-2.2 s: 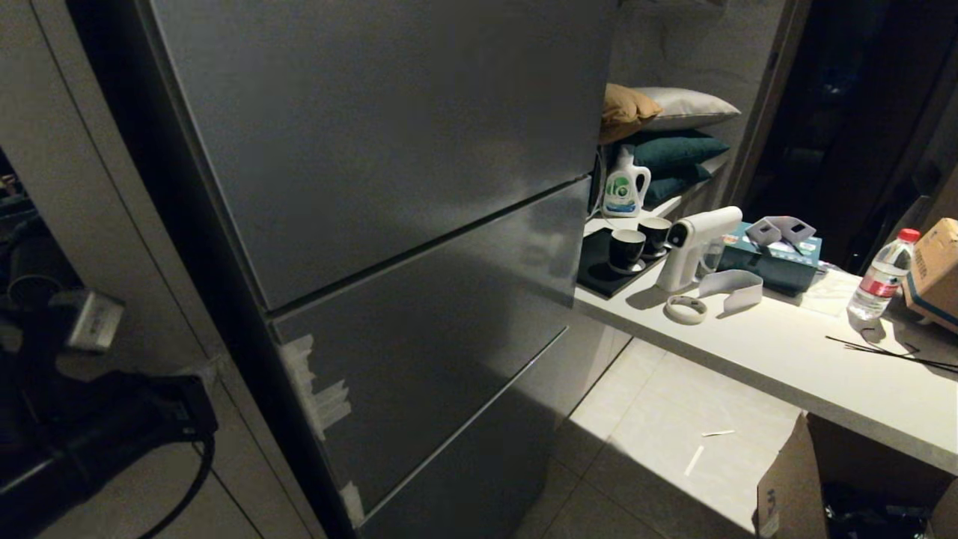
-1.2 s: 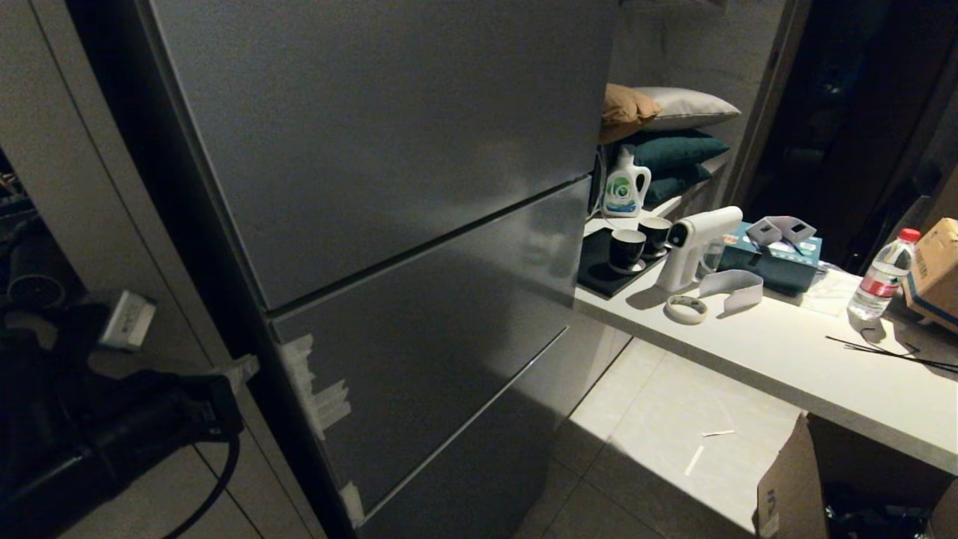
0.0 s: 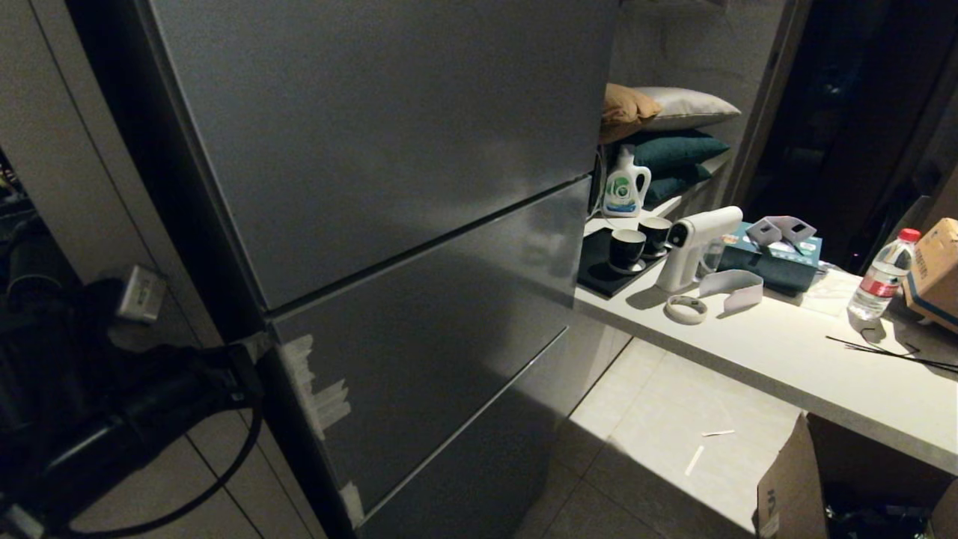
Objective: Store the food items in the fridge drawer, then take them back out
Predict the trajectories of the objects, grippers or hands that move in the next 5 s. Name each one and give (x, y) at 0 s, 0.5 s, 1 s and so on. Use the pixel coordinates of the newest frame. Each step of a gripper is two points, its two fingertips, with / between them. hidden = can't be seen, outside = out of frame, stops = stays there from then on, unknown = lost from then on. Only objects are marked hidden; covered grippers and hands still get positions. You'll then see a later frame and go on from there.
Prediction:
gray fridge door: (446, 332) (448, 335) (458, 344) (475, 368) (562, 382) (713, 374) (749, 337) (751, 313) (752, 310) (755, 295) (759, 272)
clear plastic drawer: hidden hidden hidden hidden (433, 344) (433, 344) (433, 344) (433, 344) (432, 341) (430, 326) (426, 305)
brown potato: hidden hidden hidden hidden (368, 371) (368, 371) (368, 371) (368, 371) (368, 368) (364, 354) (357, 333)
left gripper: (274, 338)/(268, 344) (295, 355)/(289, 361) (323, 373)/(317, 380) (371, 404)/(364, 415) (400, 485)/(403, 501) (340, 468)/(344, 483) (182, 425)/(187, 437) (52, 506)/(60, 518) outside outside outside

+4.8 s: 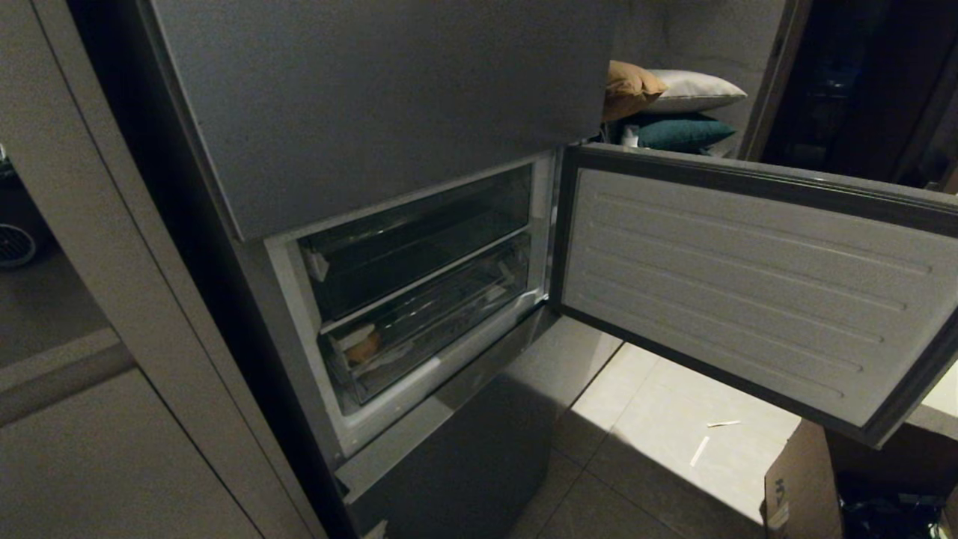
gray fridge door: (757, 284) (762, 253) (763, 234) (876, 249) (943, 267) (952, 269) stops
clear plastic drawer: (428, 316) (423, 289) (419, 271) (526, 265) (648, 272) (667, 273) stops
green bell pepper: (374, 323) (366, 295) (361, 279) (457, 267) (567, 266) (585, 266) stops
brown potato: (361, 344) (351, 316) (346, 298) (447, 285) (554, 283) (571, 282) stops
right gripper: outside outside outside outside outside outside outside outside (598, 330)/(632, 314) (577, 312)/(627, 296) (564, 303)/(618, 290)

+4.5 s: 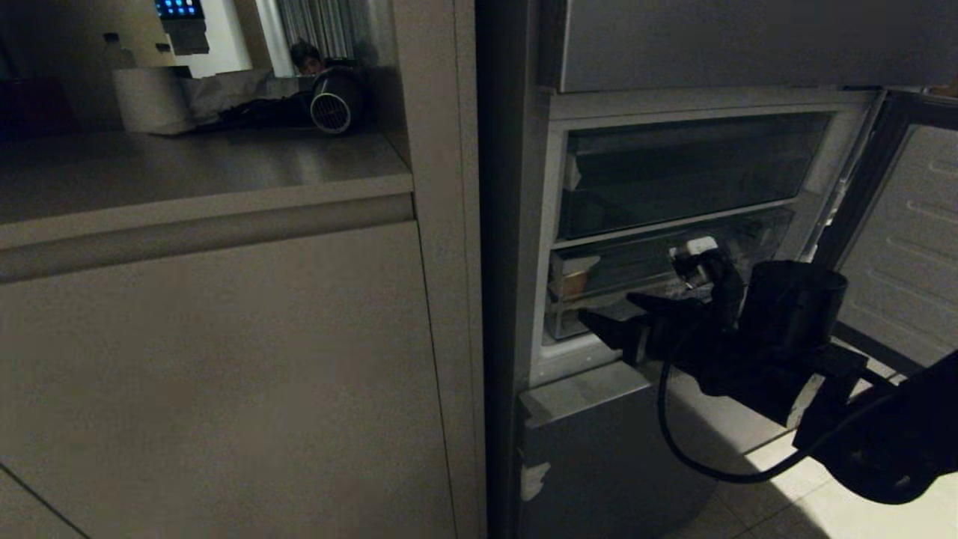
clear plastic drawer: (668, 273) (668, 273) (668, 273) (668, 273) (668, 273) (668, 273) (678, 279) (697, 299) (715, 319) stops
green bell pepper: (585, 266) (585, 266) (585, 266) (585, 266) (585, 266) (586, 267) (595, 271) (620, 289) (644, 308) stops
brown potato: (572, 281) (572, 281) (572, 281) (572, 281) (572, 281) (573, 282) (584, 291) (611, 318) (636, 343) stops
right gripper: (578, 313)/(627, 296) (564, 304)/(619, 290) (551, 295)/(610, 284) (551, 291)/(596, 283) (553, 288)/(580, 283) (556, 287)/(567, 284) (570, 299)/(580, 296) (607, 342)/(621, 336) (641, 387)/(677, 371) (703, 420)/(757, 390) (787, 329)/(830, 312)

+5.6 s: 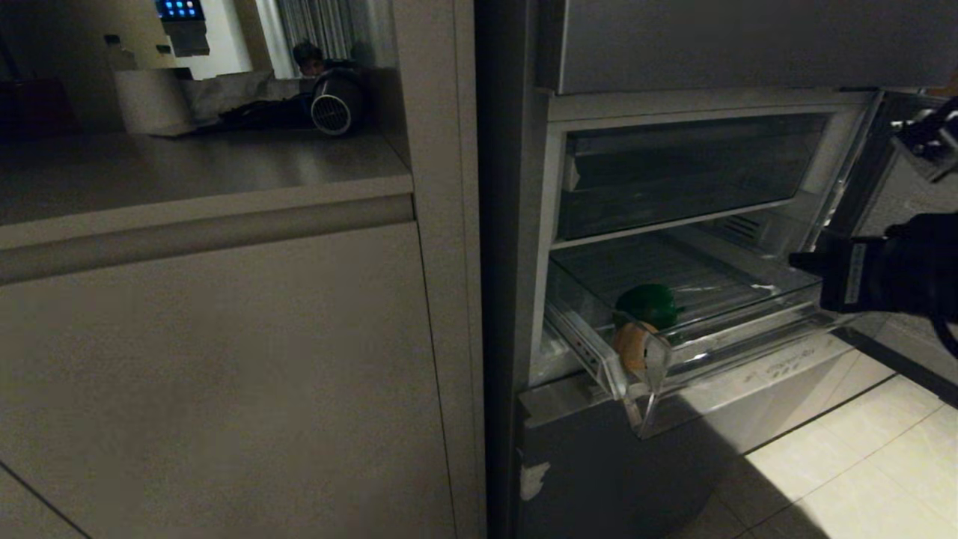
clear plastic drawer: (717, 322) (717, 322) (718, 323) (737, 338) (757, 355) stops
green bell pepper: (647, 310) (647, 310) (648, 311) (666, 327) (691, 348) (696, 352) stops
brown potato: (639, 346) (639, 346) (640, 347) (663, 370) (684, 396) (687, 401) stops
right gripper: (789, 260)/(820, 241) (750, 261)/(768, 249) (735, 286)/(747, 275) (777, 305)/(785, 296) (848, 324)/(856, 316) (882, 320)/(890, 313) (868, 282)/(876, 276) (761, 270)/(769, 264) (668, 287)/(677, 280) (661, 309)/(674, 296) (661, 325)/(676, 309)

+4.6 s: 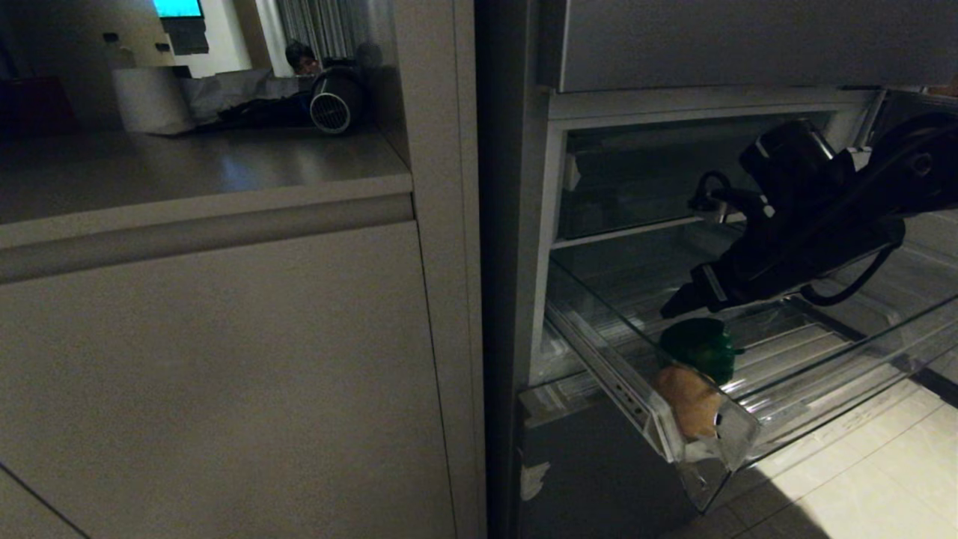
green bell pepper: (696, 352) (698, 352) (700, 353) (704, 354) (709, 355) (710, 355) (709, 354) (709, 352) (722, 330) (759, 301) (765, 277)
right gripper: (660, 313)/(674, 299) (661, 329)/(677, 311) (661, 344)/(680, 323) (666, 352)/(684, 329) (672, 355)/(688, 330) (675, 356)/(689, 331) (676, 356)/(688, 331) (676, 355)/(687, 331) (688, 341)/(699, 312) (724, 310)/(735, 280) (722, 296)/(740, 256)

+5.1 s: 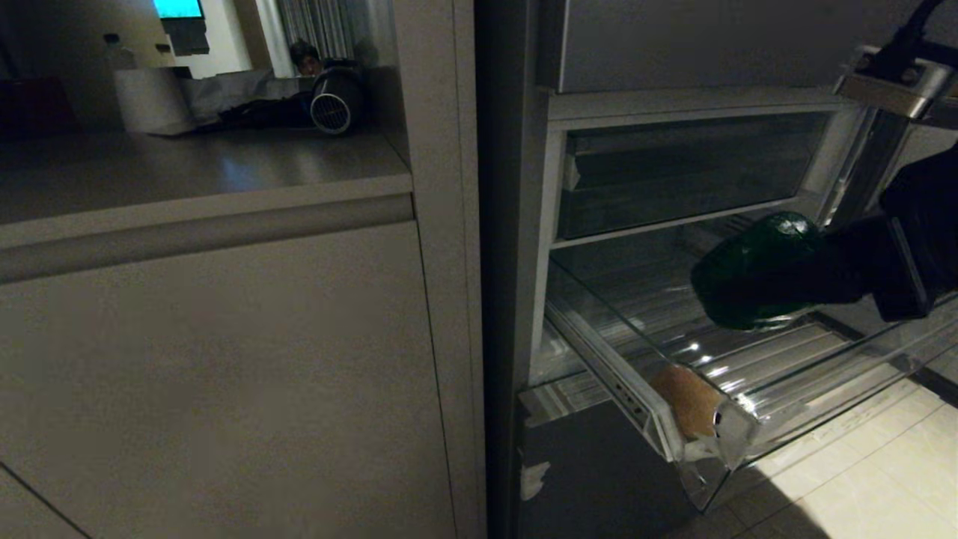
gray fridge door: (952, 269) (949, 281) (937, 323) (930, 342) (924, 356) (921, 364) stops
clear plastic drawer: (759, 358) (755, 366) (731, 406) (720, 422) (711, 434) (707, 440) stops
green bell pepper: (760, 271) (713, 306) (720, 311) (664, 314) (597, 317) (519, 317) (436, 290) (364, 278) (320, 278) (302, 279) (302, 279)
brown potato: (689, 403) (684, 408) (668, 444) (662, 459) (657, 471) stops
right gripper: (716, 295)/(737, 250) (666, 340)/(694, 286) (672, 348)/(702, 293) (618, 354)/(651, 295) (555, 359)/(590, 297) (481, 356)/(518, 295) (397, 320)/(442, 270) (326, 298)/(377, 258) (290, 294)/(339, 260) (279, 297)/(327, 264) (278, 297)/(333, 263)

